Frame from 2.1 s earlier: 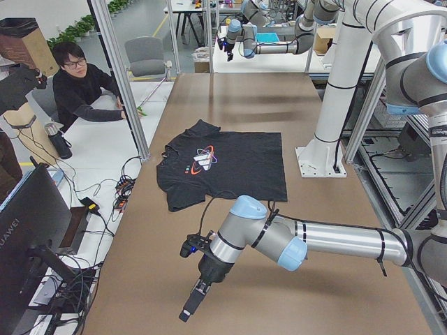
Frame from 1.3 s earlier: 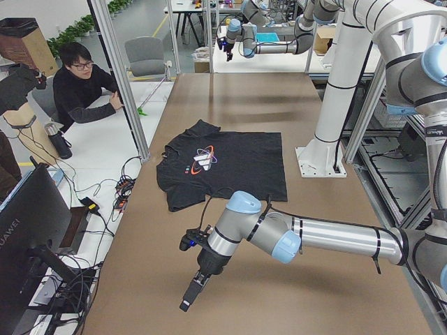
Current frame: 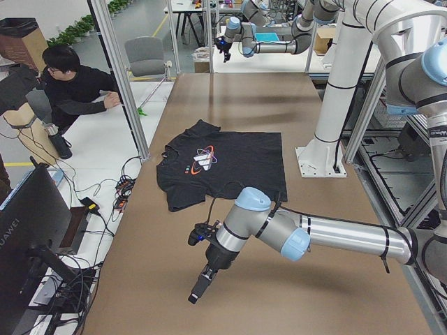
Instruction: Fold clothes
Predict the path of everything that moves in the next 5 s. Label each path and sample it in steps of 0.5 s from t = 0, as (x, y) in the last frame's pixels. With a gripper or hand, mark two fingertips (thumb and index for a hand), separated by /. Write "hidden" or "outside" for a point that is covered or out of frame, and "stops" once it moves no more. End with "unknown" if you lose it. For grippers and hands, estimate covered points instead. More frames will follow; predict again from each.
left gripper: (191, 302)/(195, 298) (186, 279)/(190, 275) (181, 250)/(184, 247) (172, 217)/(174, 213) (166, 209)/(169, 205) (162, 201)/(164, 198) (163, 195)/(166, 192) (165, 189)/(167, 186) (166, 184)/(168, 181) stops
right gripper: (224, 63)/(226, 61) (223, 65)/(225, 64) (219, 71)/(221, 70) (212, 85)/(214, 83) (207, 95)/(209, 93) (203, 105)/(205, 103) (204, 110)/(205, 108) (204, 116)/(205, 114) (204, 121)/(205, 119) stops

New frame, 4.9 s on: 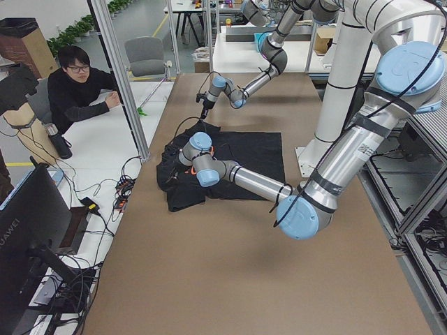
left gripper: (166, 184)/(168, 181) (167, 181)/(169, 178) (167, 181)/(169, 178) (167, 180)/(169, 178) (167, 180)/(169, 177) (167, 179)/(169, 177) (168, 179)/(170, 176) (168, 182)/(170, 179) (168, 185)/(170, 182) (168, 189)/(170, 186) (171, 196)/(173, 193)
right gripper: (201, 121)/(203, 119) (198, 119)/(200, 117) (200, 120)/(201, 119) (201, 121)/(202, 120) (202, 122)/(203, 121) (202, 120)/(203, 119) (202, 118)/(202, 117) (200, 124)/(201, 123) (199, 129)/(200, 129) (197, 134)/(198, 133) (195, 131)/(196, 129)

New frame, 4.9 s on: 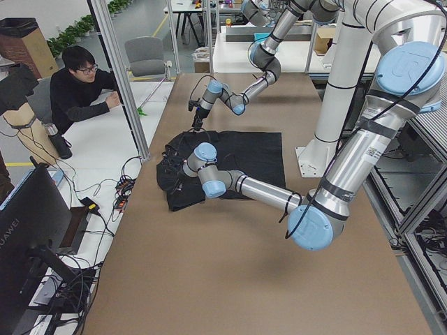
reacher stick with green handle: (152, 94) (152, 94) (152, 94) (152, 94) (148, 95) (145, 96) (144, 96) stops
left gripper: (170, 195)/(172, 192) (172, 201)/(174, 197) (173, 206)/(175, 203) (175, 211)/(177, 208) (175, 211)/(177, 209) (176, 208)/(177, 207) (177, 193)/(178, 192) (179, 178)/(180, 177) (189, 166)/(190, 165) (187, 163)/(189, 161) (184, 161)/(186, 158)
hand on the right: (110, 93)/(116, 96) (122, 93)/(128, 94) (134, 94)/(139, 93) (145, 94)/(154, 91) (145, 93)/(153, 91) stops

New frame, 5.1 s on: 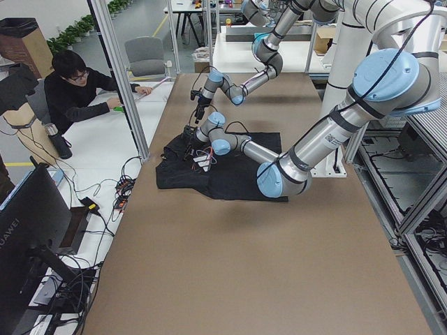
left gripper: (184, 161)/(186, 158) (201, 166)/(202, 163) (217, 171)/(218, 169) (235, 183)/(236, 180) (248, 193)/(249, 190) (252, 199)/(253, 196) (256, 202)/(256, 199) (256, 202)/(257, 199) (258, 202)/(259, 198) (268, 203)/(268, 199) (277, 204)/(278, 200)
right gripper: (196, 124)/(198, 121) (208, 120)/(209, 118) (220, 117)/(221, 115) (240, 117)/(241, 115) (261, 123)/(262, 121) (273, 130)/(274, 128) stops
hand on the left: (119, 99)/(123, 104) (119, 99)/(123, 104) (119, 98)/(123, 103) (119, 98)/(123, 103) (119, 98)/(123, 103) (118, 98)/(122, 103) (117, 98)/(121, 103) (116, 98)/(119, 103) (115, 98)/(117, 103) (115, 103)/(118, 104) (116, 108)/(119, 105)

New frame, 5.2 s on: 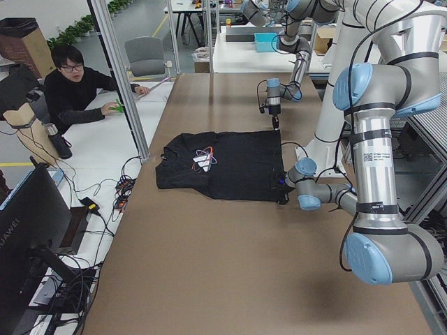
black printed T-shirt: (222, 165) (222, 165) (222, 165) (223, 163) (224, 161) (232, 160) (240, 158) (249, 156) (243, 155) (235, 155) (229, 154)
left gripper: (282, 204)/(282, 201) (284, 204)/(284, 202) (286, 204)/(286, 202) (287, 197)/(287, 196) (288, 186)/(288, 185) (286, 178)/(286, 176) (284, 169)/(284, 168) (282, 161)/(282, 160) (267, 163)/(267, 161) (250, 166)/(250, 165) (234, 171)/(234, 170)
right gripper: (277, 131)/(277, 130) (276, 130)/(276, 130) (276, 130)/(276, 129) (276, 128)/(276, 127) (275, 124)/(275, 123) (276, 118)/(276, 117) (277, 112)/(278, 111) (278, 106)/(279, 106) (267, 103)/(268, 102) (254, 100)/(255, 99) (241, 99)/(243, 98)
hand on the right: (142, 94)/(148, 92) (142, 94)/(148, 92) (142, 94)/(148, 92) (133, 97)/(138, 97) (118, 102)/(122, 106) (117, 102)/(120, 106) stops

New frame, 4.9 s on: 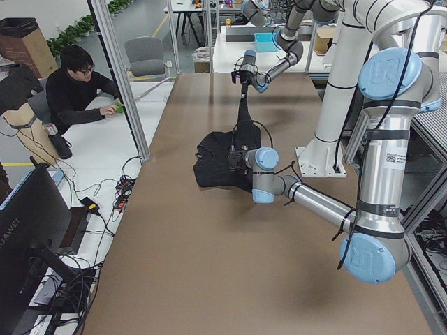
left gripper: (236, 169)/(236, 167) (225, 180)/(225, 179) (220, 183)/(220, 181) (217, 180)/(218, 177) (215, 177)/(216, 174) (212, 177)/(213, 174) stops
right gripper: (243, 98)/(244, 97) (235, 104)/(236, 103) (230, 107)/(231, 106) (227, 110)/(229, 108) (226, 112)/(229, 111) (234, 116)/(237, 116) (243, 121)/(246, 121) (251, 127)/(256, 127) (256, 127)/(259, 127) stops
hand on the left: (114, 112)/(118, 107) (116, 111)/(121, 110) (118, 112)/(124, 114) (120, 114)/(125, 117) stops
hand on the right: (116, 103)/(120, 107) (108, 108)/(113, 110) (105, 110)/(111, 112) stops

